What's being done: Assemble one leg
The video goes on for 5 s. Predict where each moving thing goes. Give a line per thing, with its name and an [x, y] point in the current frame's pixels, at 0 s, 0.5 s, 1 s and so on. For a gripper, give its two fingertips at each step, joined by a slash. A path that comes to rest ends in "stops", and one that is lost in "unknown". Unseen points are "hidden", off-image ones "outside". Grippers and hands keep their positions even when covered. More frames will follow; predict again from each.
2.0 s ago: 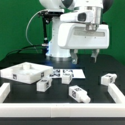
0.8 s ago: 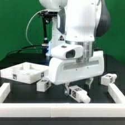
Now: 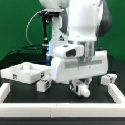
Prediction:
white table leg with tags: [81, 88] [89, 72] [89, 68] [87, 71] [86, 75] stops
gripper: [77, 90]/[84, 89] [85, 75]/[92, 74] [84, 70]/[91, 70] [84, 71]/[91, 70] [82, 77]/[89, 76] [78, 73]/[93, 72] [61, 60]/[76, 57] [53, 62]/[67, 60] [32, 63]/[45, 60] [14, 71]/[27, 67] [7, 81]/[20, 75]

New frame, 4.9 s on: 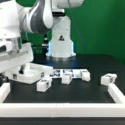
white square tabletop: [27, 72] [29, 69] [31, 66] [47, 64] [58, 63] [69, 71] [77, 80] [88, 92] [91, 94] [93, 95] [93, 96]
gripper: [7, 80]/[19, 75] [10, 79]/[17, 76] [14, 73]/[15, 72] [26, 59]/[27, 59] [32, 63]/[34, 63] [45, 73]/[47, 73] [52, 79]/[53, 79] [61, 92]/[63, 92] [64, 98]/[65, 98] [59, 85]/[74, 85] [58, 78]/[79, 78]

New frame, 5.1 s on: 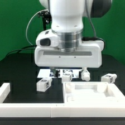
white table leg with tags: [67, 78] [67, 78] [67, 78] [67, 78] [67, 78] [67, 77] [67, 77] [74, 62] [80, 58] [91, 56] [102, 60]
gripper: [58, 77]/[78, 78] [55, 65]/[73, 65] [56, 68]/[73, 69] [56, 73]/[73, 74] [58, 73]/[74, 75] [59, 76]/[71, 77] [62, 75]/[69, 76] [72, 56]/[79, 56] [78, 52]/[87, 51] [80, 49]/[90, 48] [97, 49]/[106, 49]

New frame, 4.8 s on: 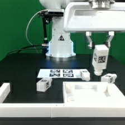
white table leg with tags: [100, 59] [106, 62] [109, 68] [114, 76] [114, 82] [113, 86] [113, 89] stops
gripper: [95, 49]/[105, 49] [98, 51]/[107, 51] [103, 58]/[113, 58] [108, 66]/[117, 66] [108, 71]/[117, 70] [107, 75]/[116, 75] [107, 78]/[116, 78] [102, 79]/[121, 78] [103, 79]/[124, 78] [105, 85]/outside [109, 85]/[120, 84]

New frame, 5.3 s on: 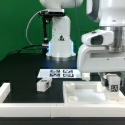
gripper: [107, 86]/[117, 86] [109, 87]/[118, 89] [103, 86]/[120, 88] [100, 87]/[123, 86] [105, 88]/[119, 84] [107, 87]/[117, 86] [108, 86]/[117, 88] [110, 85]/[117, 88] [106, 84]/outside [103, 87]/[124, 86] [109, 87]/[119, 87]

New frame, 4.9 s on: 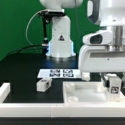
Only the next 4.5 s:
gripper: [109, 87]/[120, 87] [109, 86]/[118, 88] [111, 86]/[115, 89] [104, 85]/[124, 89] [102, 86]/outside [103, 87]/[121, 87] [108, 86]/[118, 88] [110, 86]/[116, 89] [113, 85]/[115, 89] [114, 86]/[113, 89]

